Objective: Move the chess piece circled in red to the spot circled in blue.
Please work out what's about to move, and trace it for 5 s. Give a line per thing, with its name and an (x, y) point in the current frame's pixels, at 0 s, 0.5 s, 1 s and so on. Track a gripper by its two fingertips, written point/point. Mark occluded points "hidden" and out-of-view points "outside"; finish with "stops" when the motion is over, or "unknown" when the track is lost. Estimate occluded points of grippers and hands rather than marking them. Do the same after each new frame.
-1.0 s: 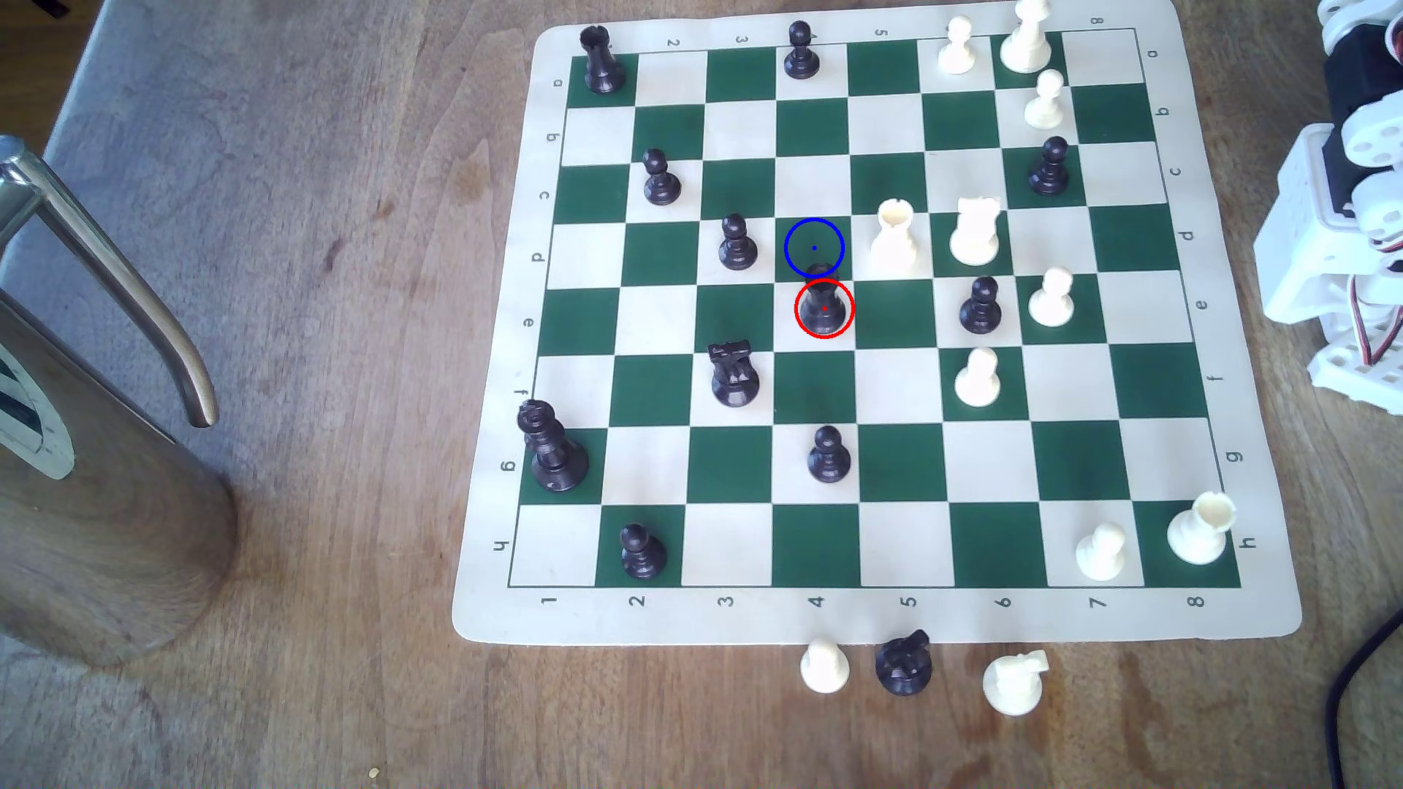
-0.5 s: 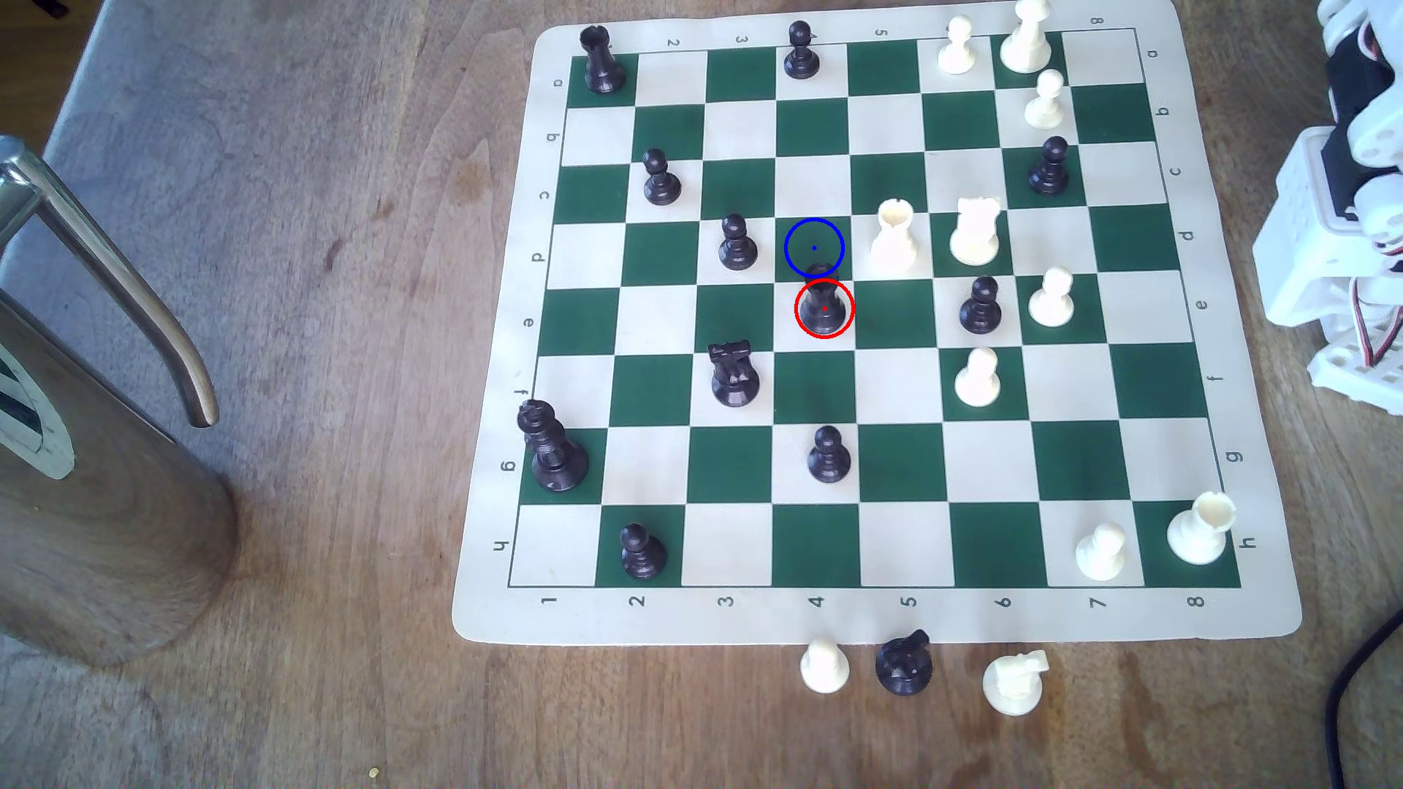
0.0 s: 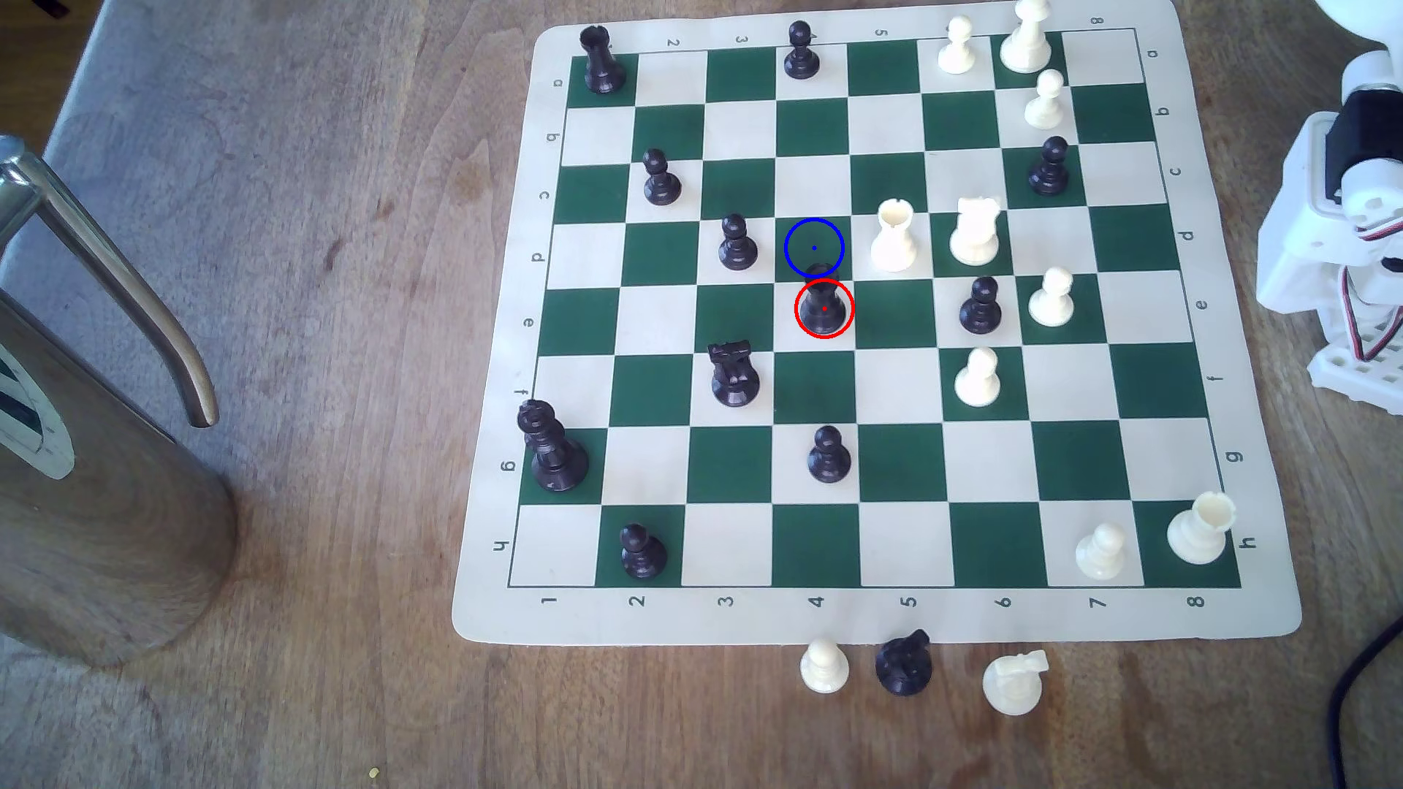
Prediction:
black chess pawn: (822, 300) (822, 300) (822, 300) (822, 300) (822, 300) (822, 300) (822, 302) (817, 285) (812, 267) (810, 256) (808, 245)
gripper: outside (927, 61)/(928, 68) (905, 125)/(904, 157) (834, 241)/(824, 290) (814, 254)/(803, 302) (824, 275)/(817, 309) (819, 285)/(814, 314) (814, 294)/(812, 307) (797, 218)/(794, 230) (808, 178)/(804, 189) (802, 219)/(797, 230)

